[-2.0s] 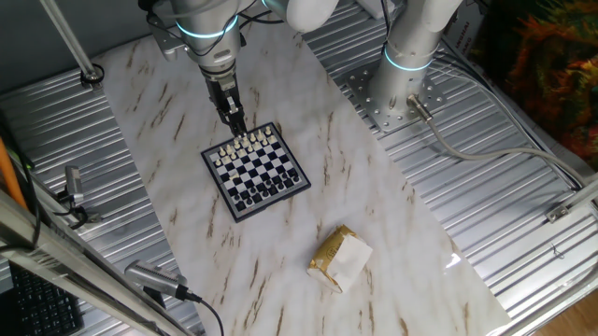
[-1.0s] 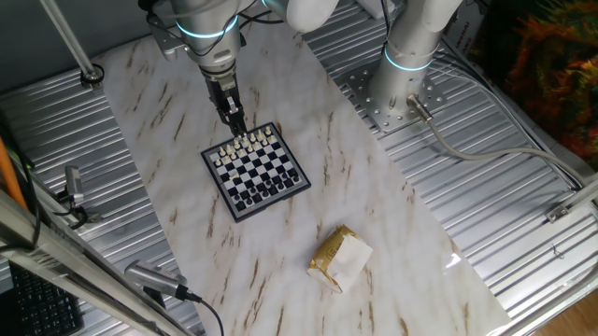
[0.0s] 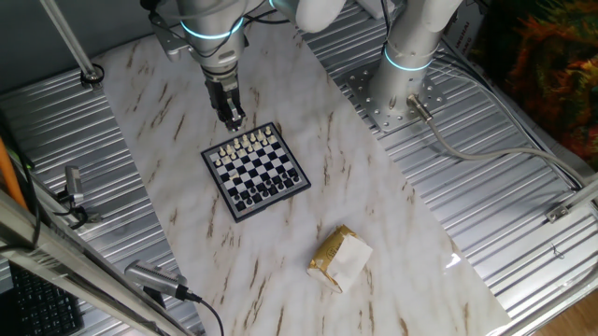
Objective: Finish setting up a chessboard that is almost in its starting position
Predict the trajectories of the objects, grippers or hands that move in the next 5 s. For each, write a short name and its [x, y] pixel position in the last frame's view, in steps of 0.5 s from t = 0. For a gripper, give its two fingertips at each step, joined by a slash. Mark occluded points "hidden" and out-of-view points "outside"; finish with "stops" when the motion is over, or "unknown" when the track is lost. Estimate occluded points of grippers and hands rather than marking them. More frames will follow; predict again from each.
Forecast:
gripper: [233, 132]/[226, 120] [229, 127]/[228, 125] [228, 126]/[228, 126] [228, 126]/[228, 126] [229, 126]/[229, 126] [221, 151]/[221, 151] [221, 174]/[221, 174] [229, 173]/[229, 173] [227, 179]/[227, 179] [228, 178]/[228, 178] [225, 174]/[225, 174]

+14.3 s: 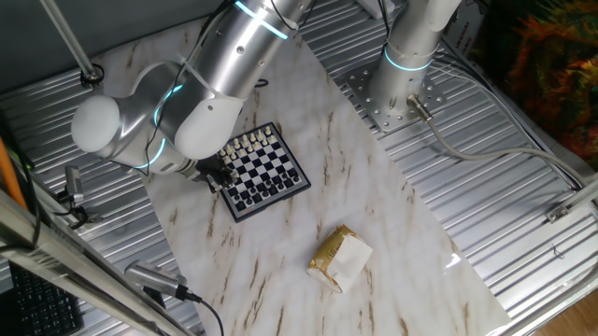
white chess rook: [233, 175] [233, 175] [233, 175] [233, 175] [233, 175] [233, 175] [233, 176] [232, 177] [231, 175] [229, 173] [220, 164]
gripper: [234, 181]/[231, 175] [234, 182]/[231, 175] [234, 182]/[231, 175] [234, 182]/[231, 176] [234, 182]/[231, 176] [234, 182]/[231, 176] [234, 182]/[231, 176] [233, 180]/[232, 178] [232, 179]/[231, 177] [230, 176]/[229, 174] [222, 165]/[221, 163]

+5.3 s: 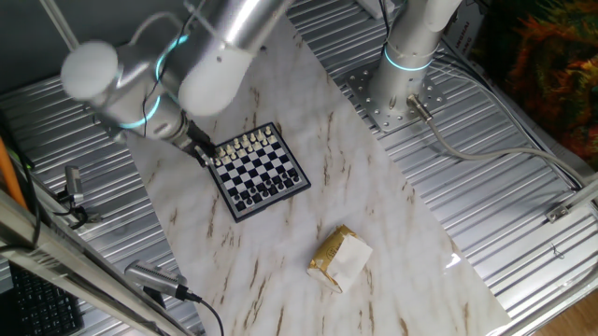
white chess rook: [214, 157] [211, 150] [209, 143] [209, 141] [209, 142] [207, 143] [209, 145] [210, 148] stops
gripper: [216, 155]/[214, 153] [209, 150]/[207, 148] [205, 147]/[204, 146] [203, 147]/[202, 146] [202, 149]/[200, 147] [201, 150]/[199, 148] [201, 151]/[199, 150] [205, 151]/[203, 150] [207, 155]/[205, 154] stops

